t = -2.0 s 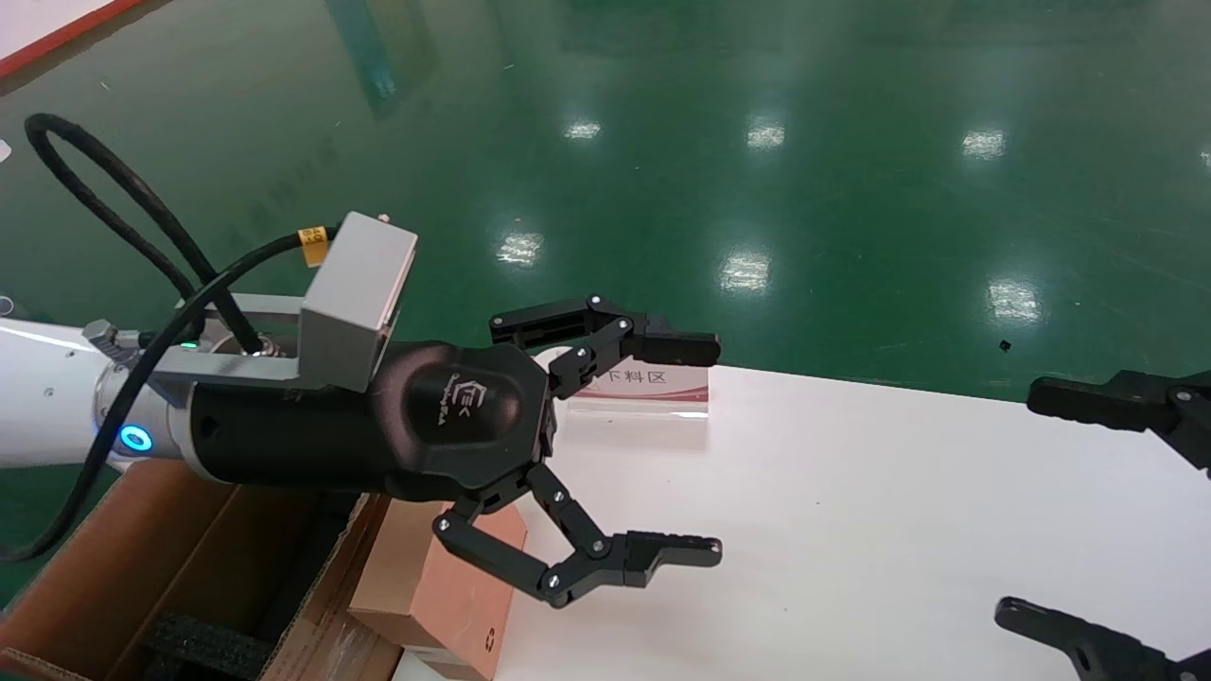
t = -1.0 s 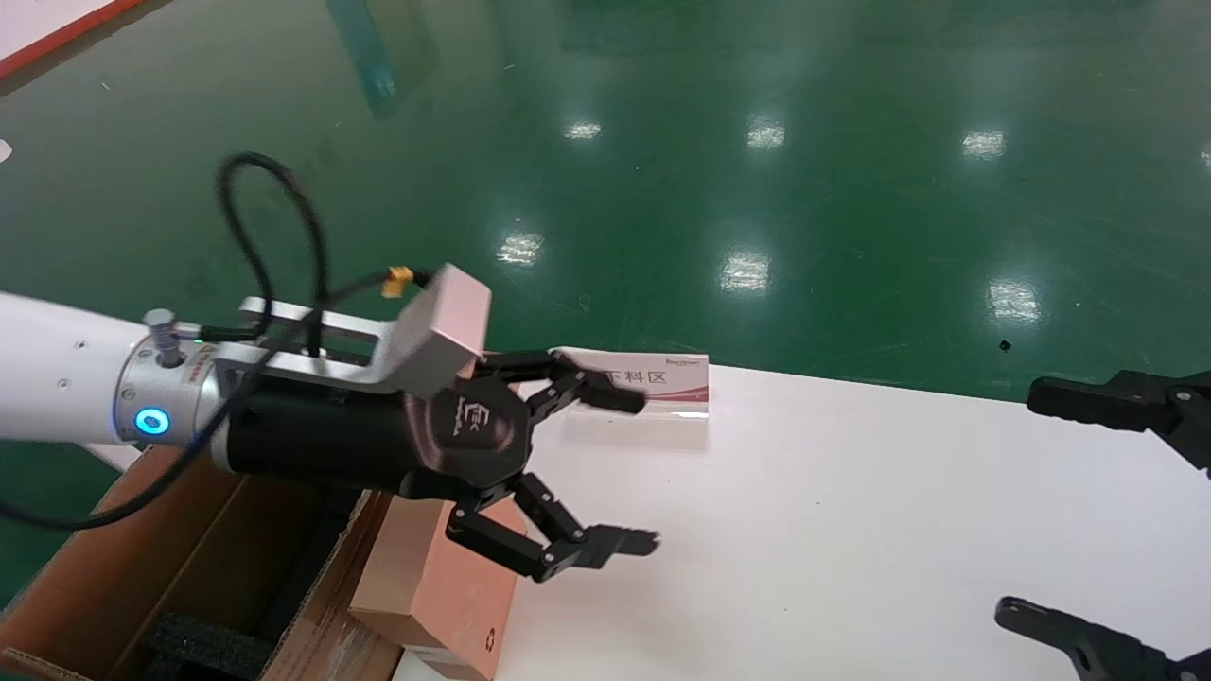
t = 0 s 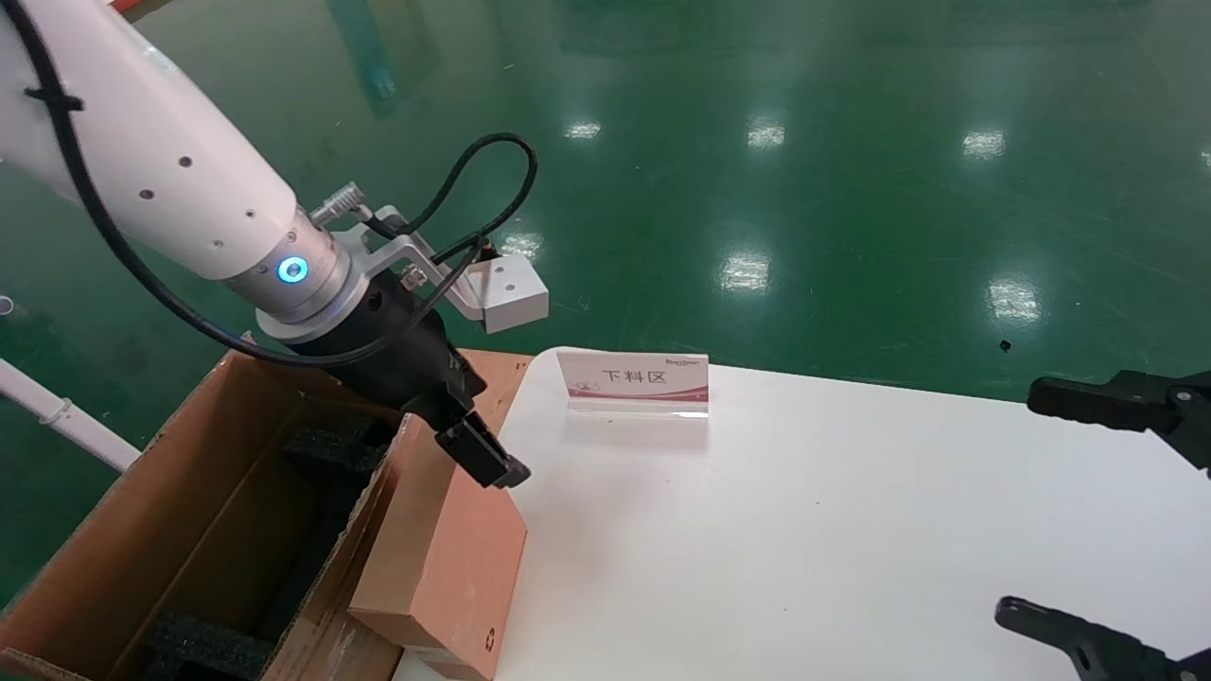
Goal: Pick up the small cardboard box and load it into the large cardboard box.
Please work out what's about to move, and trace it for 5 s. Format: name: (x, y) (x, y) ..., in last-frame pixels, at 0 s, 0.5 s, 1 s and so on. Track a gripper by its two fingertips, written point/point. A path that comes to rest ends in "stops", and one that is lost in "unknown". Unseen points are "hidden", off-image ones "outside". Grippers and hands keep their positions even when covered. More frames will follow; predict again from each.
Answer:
small cardboard box: (441, 550) (441, 550) (441, 550) (441, 550) (439, 550) (439, 550) (436, 549) (447, 529) (445, 333) (327, 250) (175, 353)
robot's left gripper: (539, 468)/(512, 394) (494, 477)/(462, 406) (475, 499)/(436, 434) (468, 532)/(426, 469) (461, 556)/(421, 493) (462, 554)/(422, 491) (461, 549)/(428, 497) (465, 502)/(446, 475) (445, 298)/(429, 281) (323, 223)/(304, 204) (191, 320)/(173, 303)
robot's right gripper: outside/(1203, 458) outside/(1203, 458) outside/(1203, 458) outside/(1203, 458) outside/(1203, 458) outside/(1201, 459) (1176, 671)/(1179, 471) (1139, 604)/(1144, 505) (1130, 563)/(1131, 535) stops

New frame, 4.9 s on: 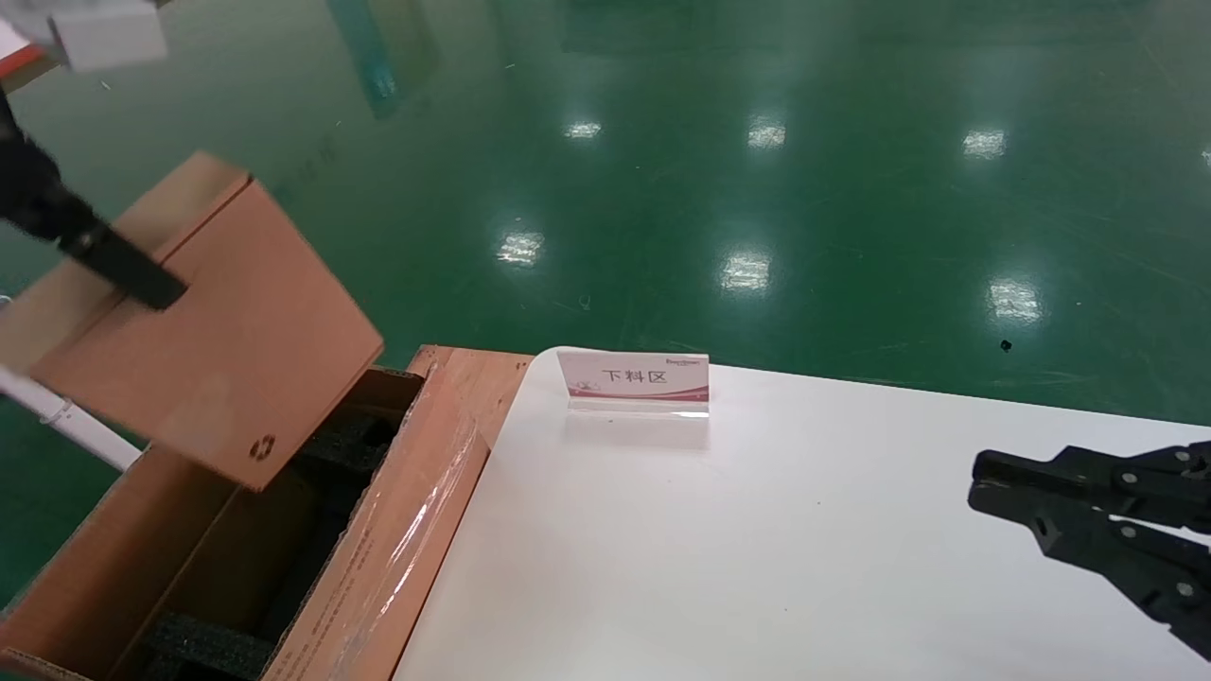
small cardboard box: (191, 322) (134, 451) (157, 470) (159, 504) (150, 505) (139, 497) (137, 495) (142, 495) (154, 494) (162, 503) (168, 516)
robot's left gripper: (210, 294)/(191, 276) (157, 403)/(141, 389) (180, 429)/(164, 418) (181, 460)/(165, 450) (185, 466)/(168, 456) (175, 457)/(157, 447) (169, 463)/(152, 453) (176, 459)/(159, 449) (182, 455)/(166, 446) (185, 466)/(169, 457) (184, 481)/(168, 473)
robot's right gripper: (1129, 558)/(1130, 540) (1135, 590)/(1139, 514) (1166, 657)/(1170, 476) outside/(1198, 460) outside/(1203, 458) stops

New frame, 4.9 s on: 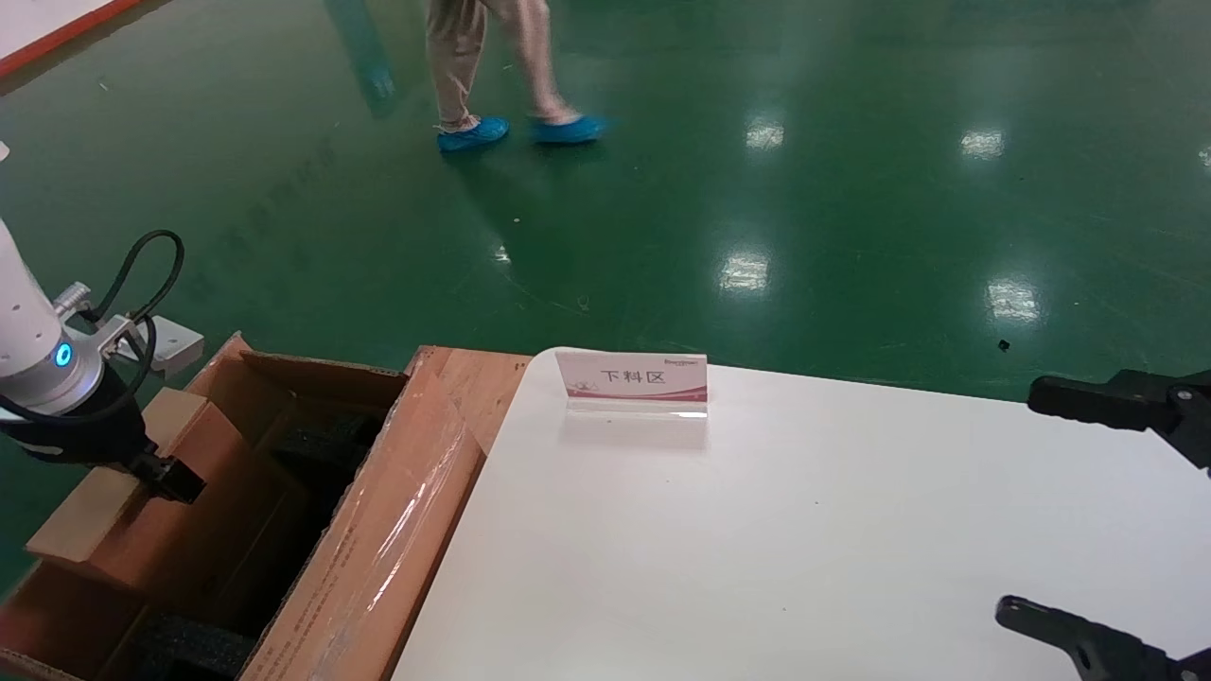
small cardboard box: (170, 513) (159, 530) (167, 533) (212, 545) (298, 573) stops
robot's left gripper: (185, 477)/(169, 469) (176, 497)/(160, 489) (177, 502)/(159, 493) (181, 504)/(149, 489) (240, 455)/(190, 422) (397, 335)/(348, 288) (473, 293)/(425, 244) (564, 347)/(525, 288) (673, 421)/(642, 341) (746, 482)/(724, 366) (724, 511)/(715, 349)

